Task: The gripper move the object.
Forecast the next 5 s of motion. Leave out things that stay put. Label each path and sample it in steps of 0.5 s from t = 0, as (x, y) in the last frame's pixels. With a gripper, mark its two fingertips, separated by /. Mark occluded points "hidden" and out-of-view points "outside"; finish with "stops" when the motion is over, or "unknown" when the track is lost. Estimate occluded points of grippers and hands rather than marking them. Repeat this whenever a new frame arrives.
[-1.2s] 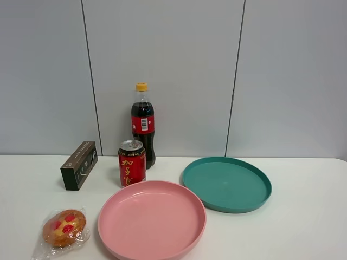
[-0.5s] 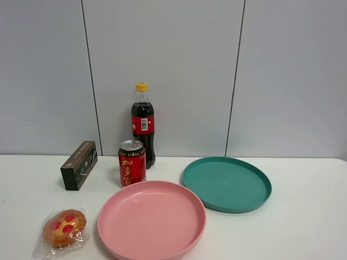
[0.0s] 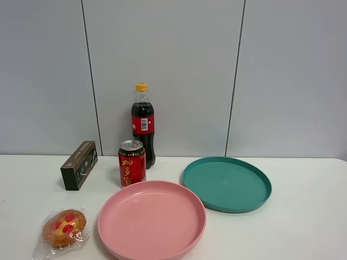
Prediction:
brown and green coffee capsule box: (80, 165) (80, 165) (80, 165) (80, 165) (80, 165) (80, 165) (80, 165) (75, 160) (60, 113) (72, 18) (188, 29)
black robot gripper: outside outside outside (2, 50)/(44, 54) (32, 91)/(69, 92) (61, 137)/(94, 135) (67, 156)/(97, 156) (67, 161)/(89, 162) (58, 114)/(69, 116) outside outside

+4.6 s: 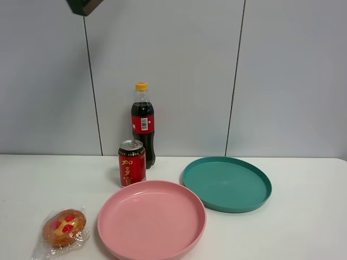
brown and green coffee capsule box: (90, 0) (226, 40) (272, 142) (270, 183) (265, 210) (260, 218) stops
black robot gripper: outside (262, 59)/(267, 63) (261, 142)/(264, 146) (263, 183)/(265, 189) (262, 211)/(263, 219) (258, 215)/(259, 230) (256, 211)/(256, 233) outside outside outside outside

